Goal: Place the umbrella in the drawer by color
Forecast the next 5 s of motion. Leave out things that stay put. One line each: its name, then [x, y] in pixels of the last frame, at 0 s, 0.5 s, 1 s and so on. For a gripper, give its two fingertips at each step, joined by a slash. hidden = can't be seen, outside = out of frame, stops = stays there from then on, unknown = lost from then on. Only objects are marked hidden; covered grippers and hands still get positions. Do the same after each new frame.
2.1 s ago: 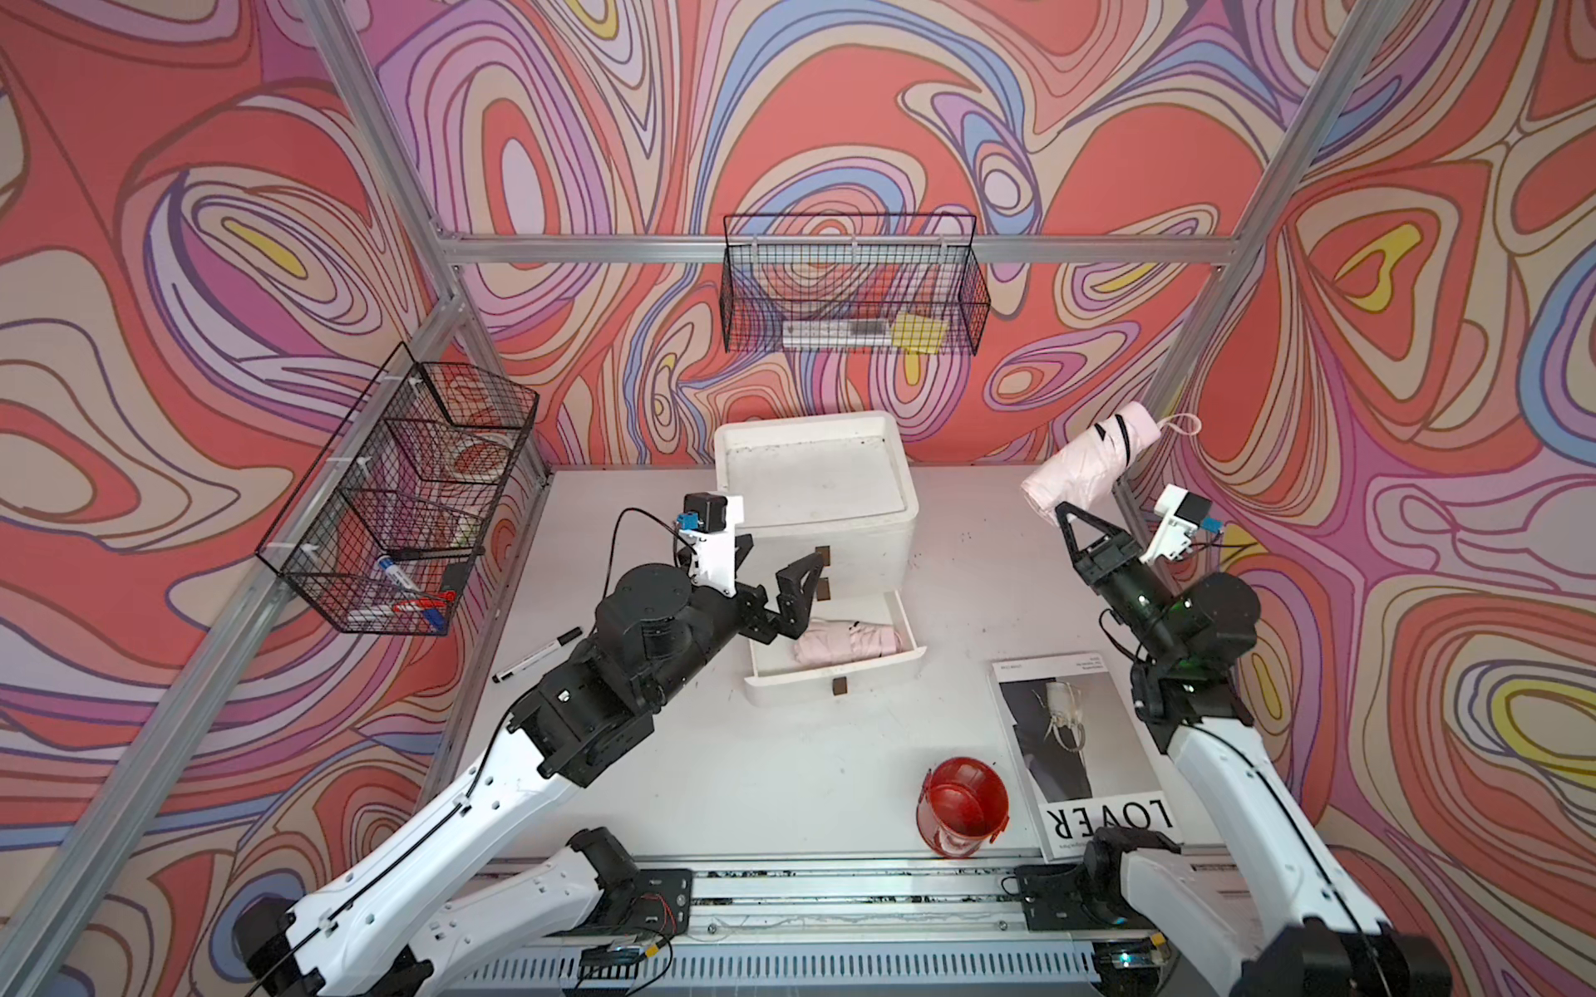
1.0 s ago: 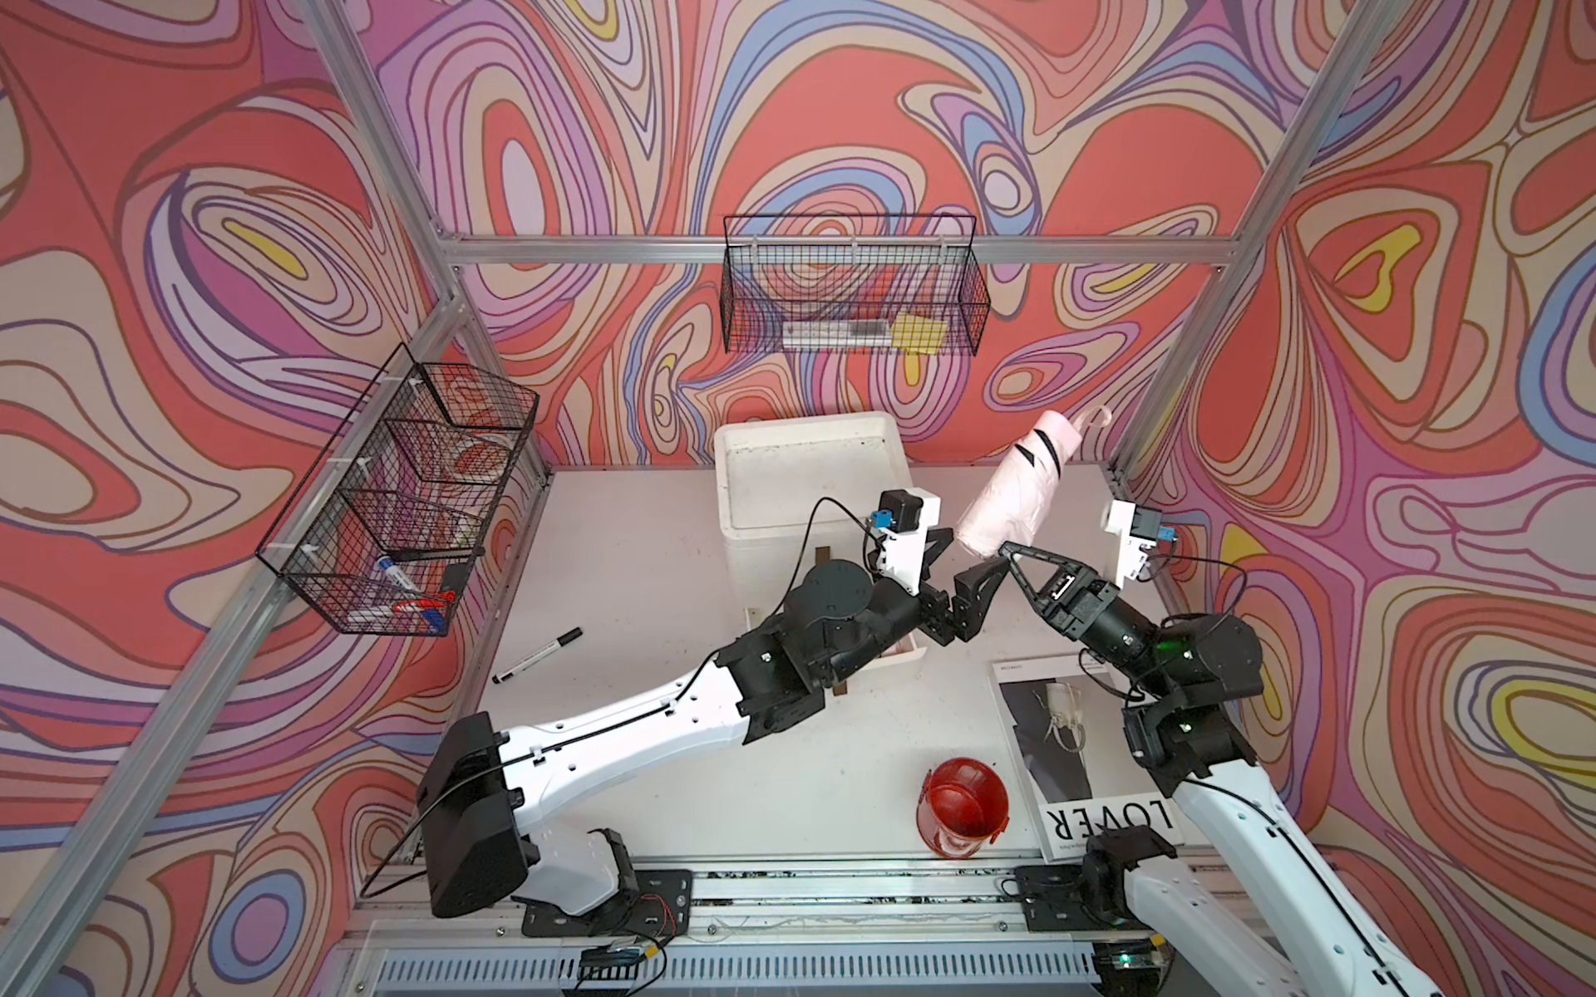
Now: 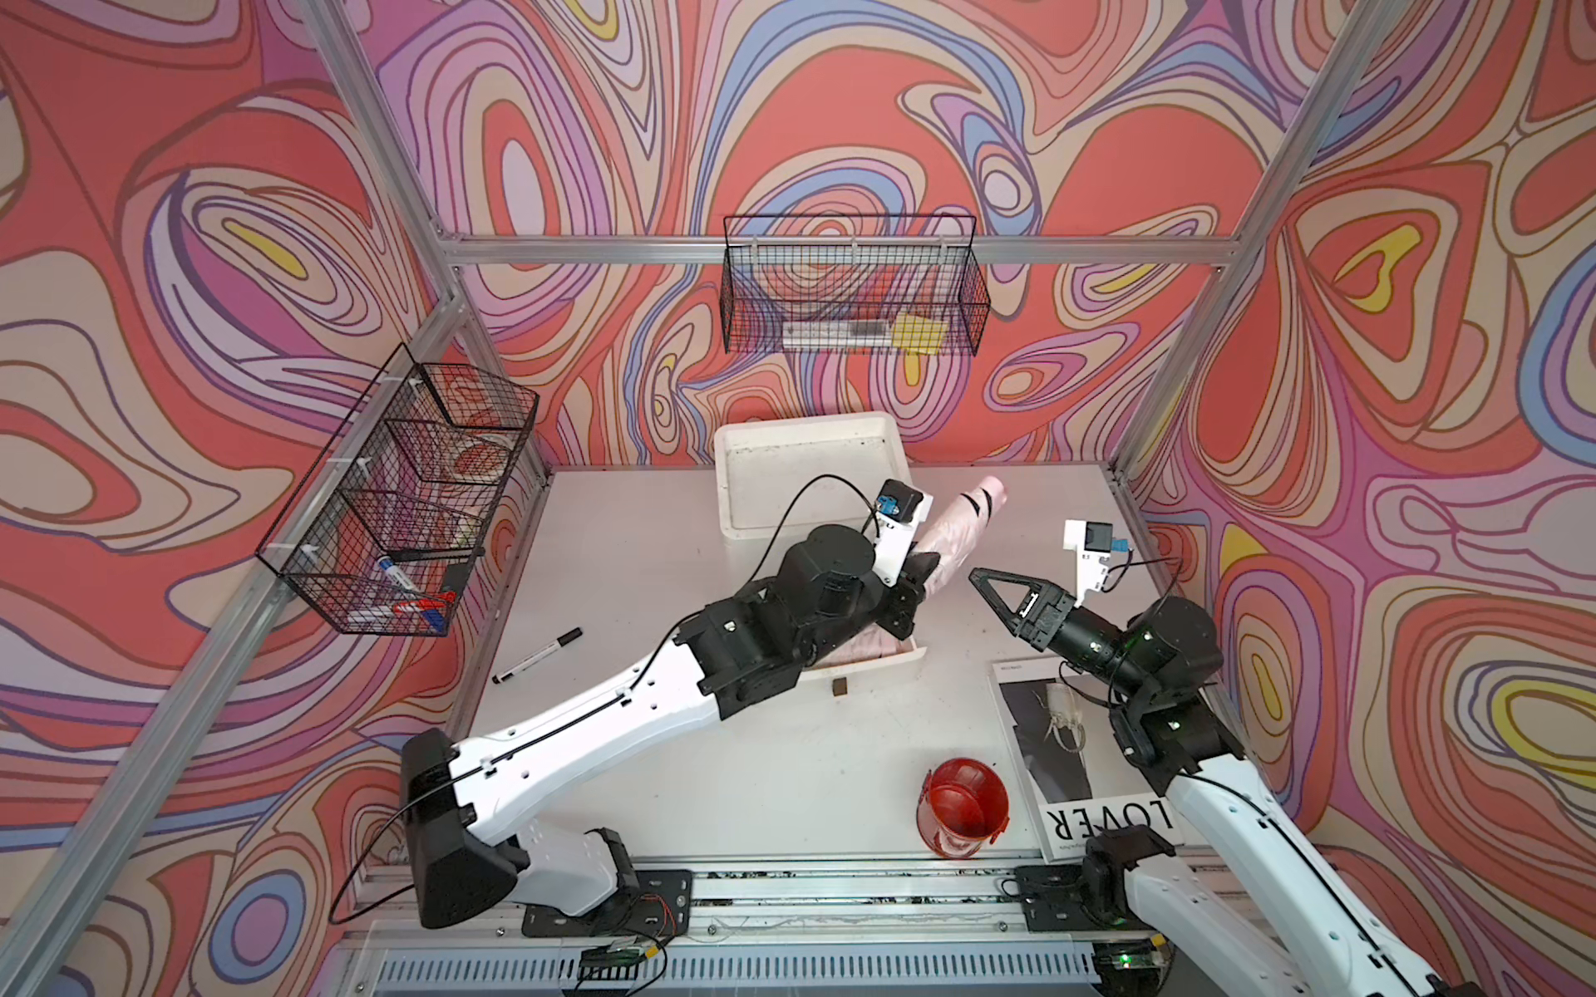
pink folded umbrella with black strap: [955, 533] [849, 609] [853, 640] [842, 636] [833, 628] [843, 636] [843, 638] [843, 638] [843, 638] [839, 626] hidden
pink folded umbrella: [845, 641] [845, 641] hidden [841, 638] [824, 623] [818, 613] [818, 613] [818, 613] [818, 613] hidden hidden
robot's left gripper: [922, 547]/[936, 556] [804, 628]/[815, 641] [850, 641]/[857, 654] [839, 631]/[847, 643] [816, 617]/[823, 628] [830, 602]/[856, 630] [740, 469]/[815, 489] [696, 471]/[754, 472] [719, 493]/[735, 490] stops
robot's right gripper: [972, 572]/[977, 573] [992, 575]/[1019, 574] [978, 586]/[1005, 587] [978, 590]/[1003, 589] [975, 593]/[1000, 592] [969, 594]/[994, 595] [926, 617]/[958, 614] [851, 677]/[885, 658] [807, 696]/[841, 680] [798, 680]/[833, 672] [768, 619]/[802, 607]

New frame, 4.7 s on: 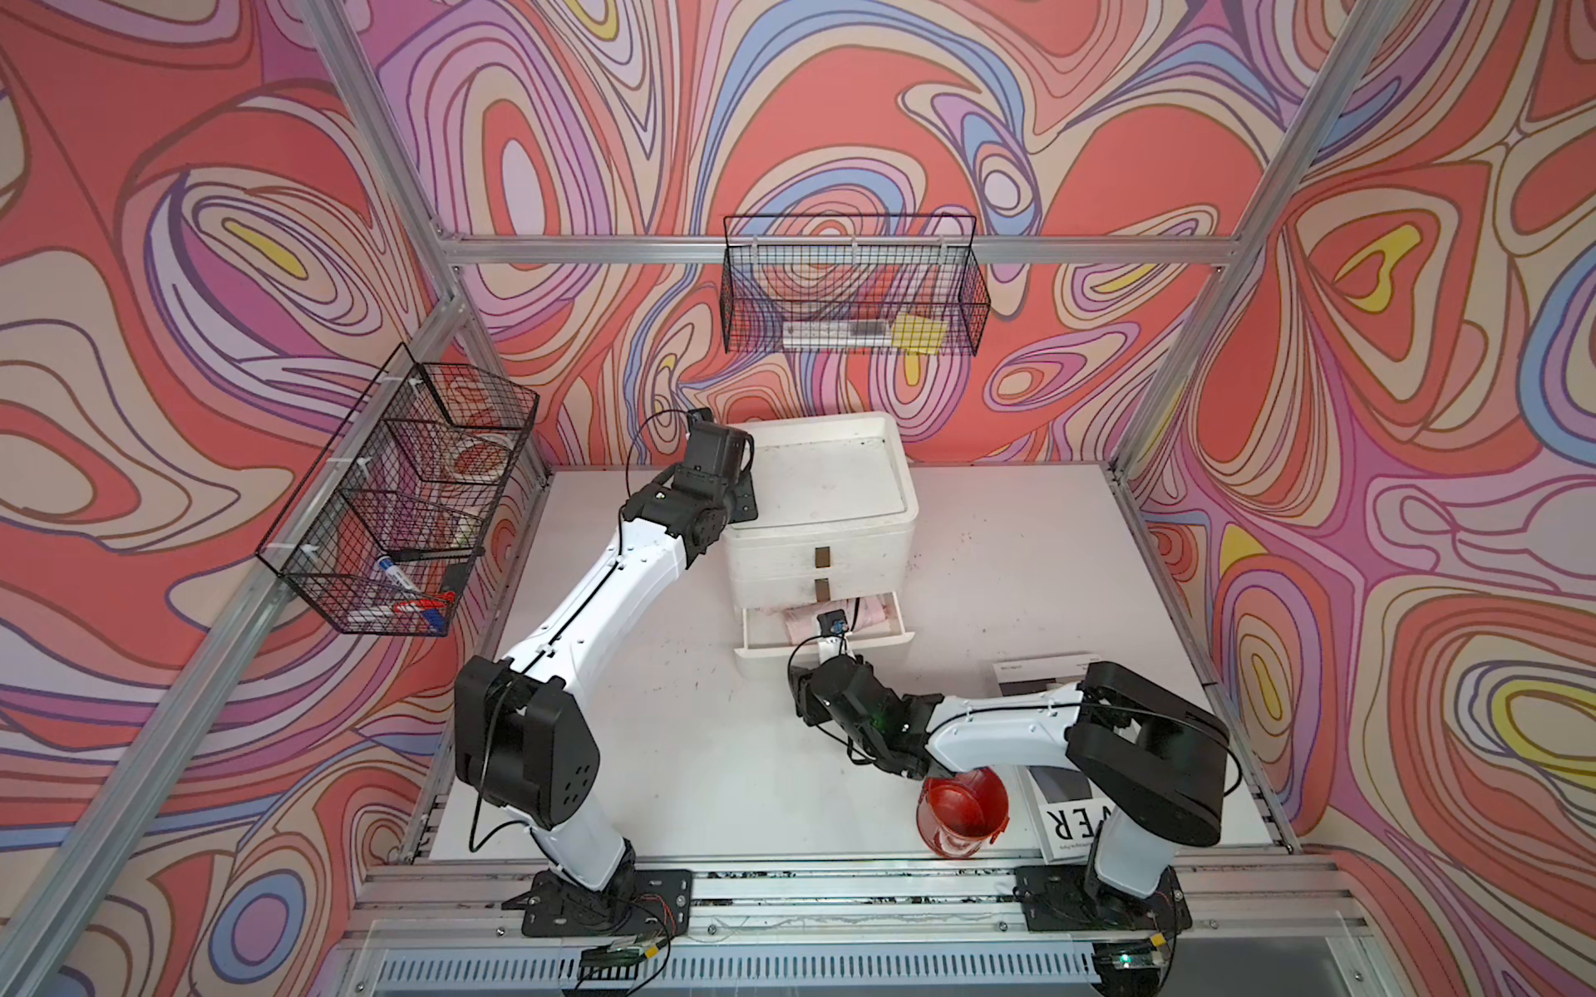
white drawer cabinet: [818, 518] [820, 518] [822, 520] [824, 522] [830, 526] [833, 528] [833, 549] [833, 576] stops
robot's left gripper: [721, 493]/[734, 491] [723, 492]/[736, 490] [727, 494]/[740, 492] [728, 494]/[740, 492] [737, 492]/[749, 491] [739, 493]/[751, 493] [728, 520]/[741, 520] [728, 550]/[759, 547] [664, 561]/[736, 568] [673, 602]/[738, 620] [635, 610]/[707, 623]
robot's right gripper: [790, 668]/[825, 659] [749, 618]/[781, 602] [764, 620]/[797, 606] [778, 675]/[807, 654] [762, 648]/[786, 619] [822, 601]/[862, 572] [938, 587]/[993, 576] [1014, 544]/[1084, 555] [1007, 576]/[1075, 580] [1036, 590]/[1097, 602] [1008, 571]/[1065, 574]

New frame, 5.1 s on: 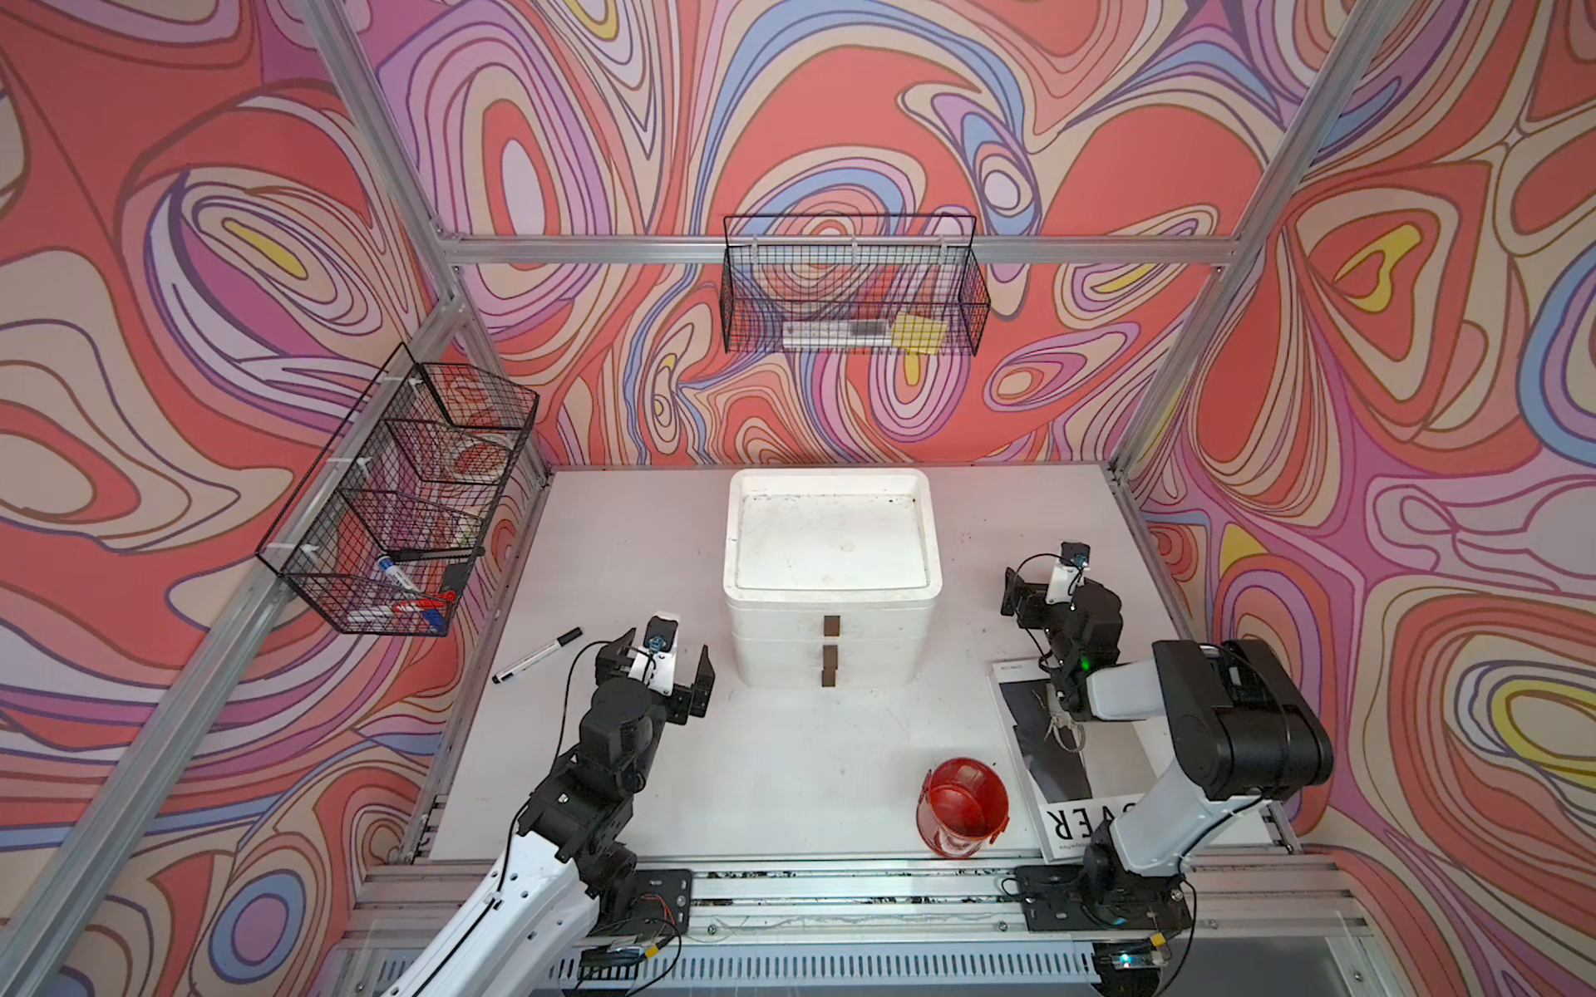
robot's left gripper: [635, 630]/[703, 647] [655, 647]/[713, 672] [668, 598]/[724, 616] [615, 631]/[679, 628] [608, 607]/[672, 598] [629, 608]/[690, 610] [597, 619]/[661, 612] [616, 591]/[675, 591] stops

